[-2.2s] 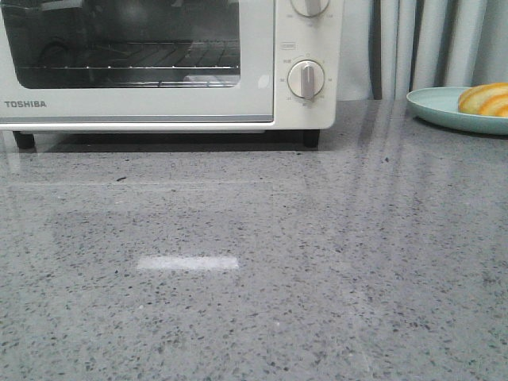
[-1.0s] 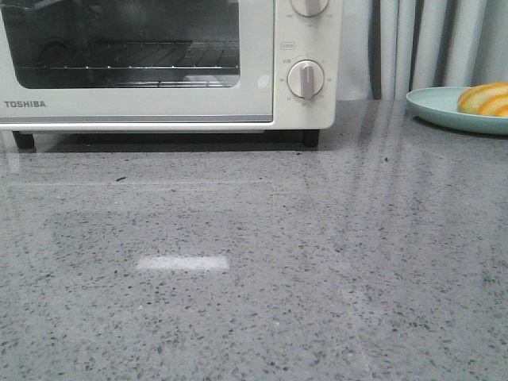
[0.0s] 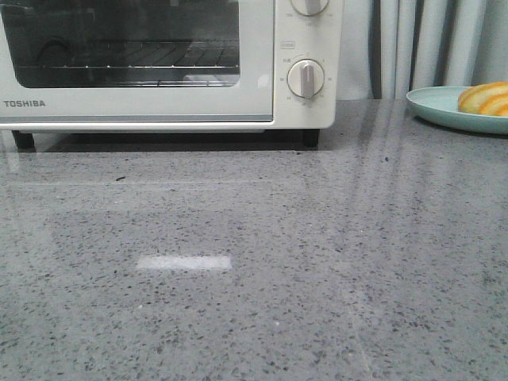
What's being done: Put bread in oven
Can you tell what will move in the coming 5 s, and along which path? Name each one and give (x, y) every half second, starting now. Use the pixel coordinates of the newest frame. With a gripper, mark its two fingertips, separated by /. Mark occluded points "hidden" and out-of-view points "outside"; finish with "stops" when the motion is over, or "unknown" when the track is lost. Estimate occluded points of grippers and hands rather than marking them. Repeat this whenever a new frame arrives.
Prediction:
white oven door with glass window: (135, 57) (134, 57) (134, 57) (133, 58) (133, 77) (132, 121) (133, 162) stops
left gripper: outside outside outside outside outside (108, 119)/(121, 98) (70, 83)/(83, 64) outside outside outside outside

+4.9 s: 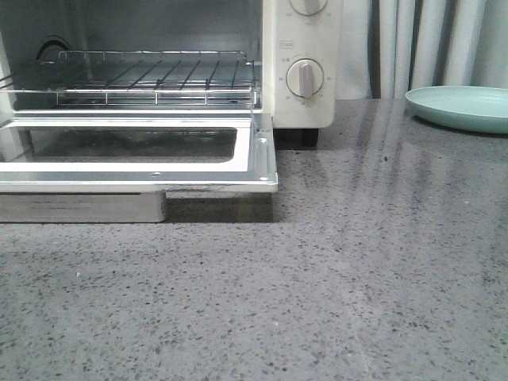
golden croissant bread: hidden (123, 11) (145, 47) (142, 52) stops
right gripper: outside outside (118, 29)/(163, 56) (118, 12)/(151, 22) (118, 2)/(144, 2) outside outside outside outside outside outside

